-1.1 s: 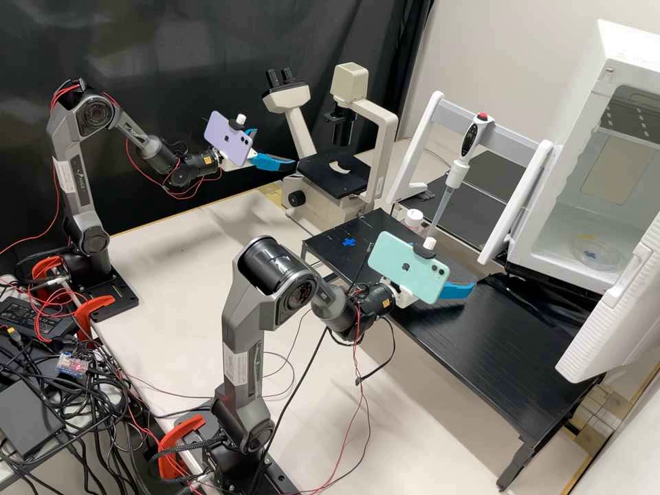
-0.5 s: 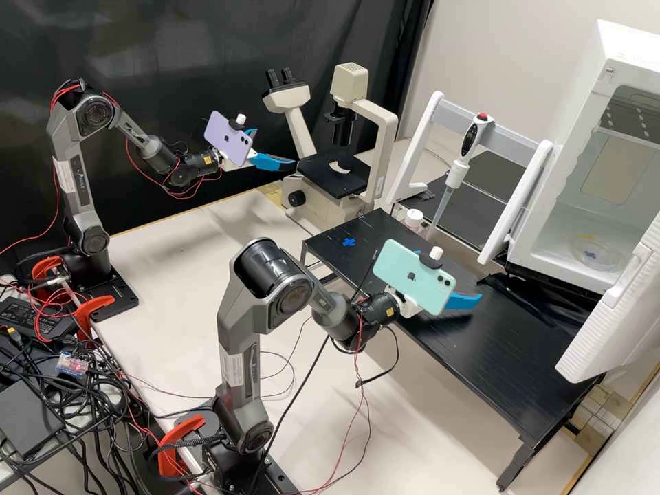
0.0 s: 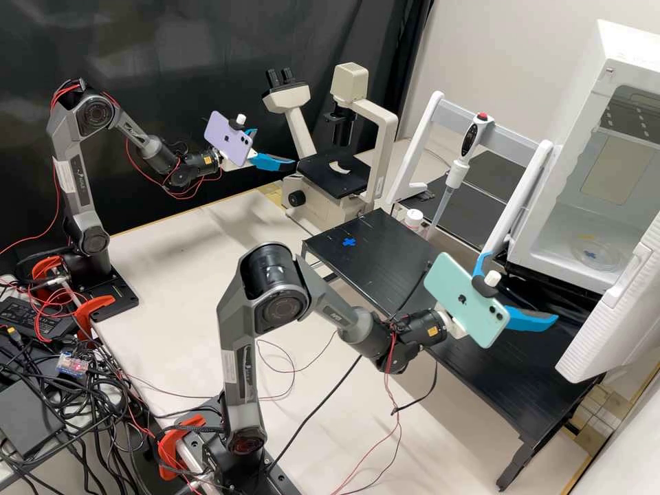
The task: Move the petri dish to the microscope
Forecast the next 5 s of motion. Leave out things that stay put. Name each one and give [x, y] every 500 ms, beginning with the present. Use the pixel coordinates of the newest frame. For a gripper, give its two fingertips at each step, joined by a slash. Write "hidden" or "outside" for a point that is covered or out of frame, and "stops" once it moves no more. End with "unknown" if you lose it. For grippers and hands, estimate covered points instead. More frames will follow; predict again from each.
clear petri dish: [596, 252] [596, 252] [596, 252] [596, 252] [596, 252] [596, 252] [596, 252] [593, 257] [576, 268] [544, 276] [408, 212]
robot's right gripper: [551, 319]/[497, 261] [611, 306]/[556, 250] [641, 272]/[580, 225] [633, 275]/[572, 234] [615, 265]/[575, 240] [616, 266]/[576, 241] [617, 268]/[577, 243] [617, 271]/[577, 247] [617, 292]/[576, 263] [570, 296]/[529, 262] [424, 218]/[380, 203]

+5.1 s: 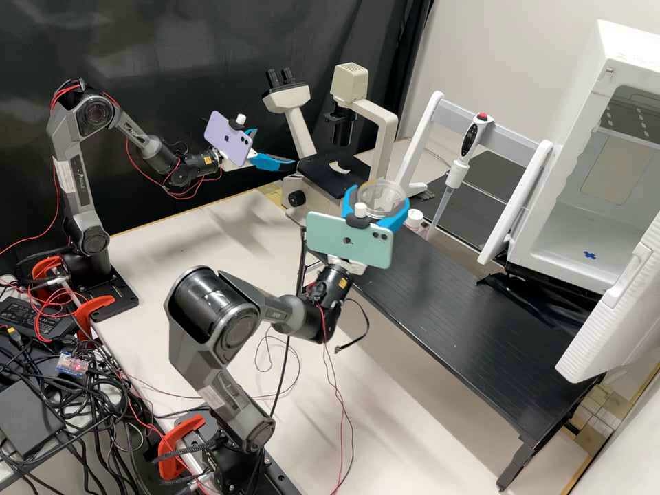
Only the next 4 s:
clear petri dish: [381, 199] [315, 173] [312, 166] hidden hidden hidden hidden [335, 163] [335, 163]
robot's right gripper: [406, 205]/[362, 193] [330, 169]/[290, 170] [341, 169]/[304, 167] [353, 172]/[319, 166] [353, 172]/[319, 166] [361, 177]/[310, 170] [357, 185]/[306, 174] [345, 190]/[288, 179] [407, 225]/[343, 198]

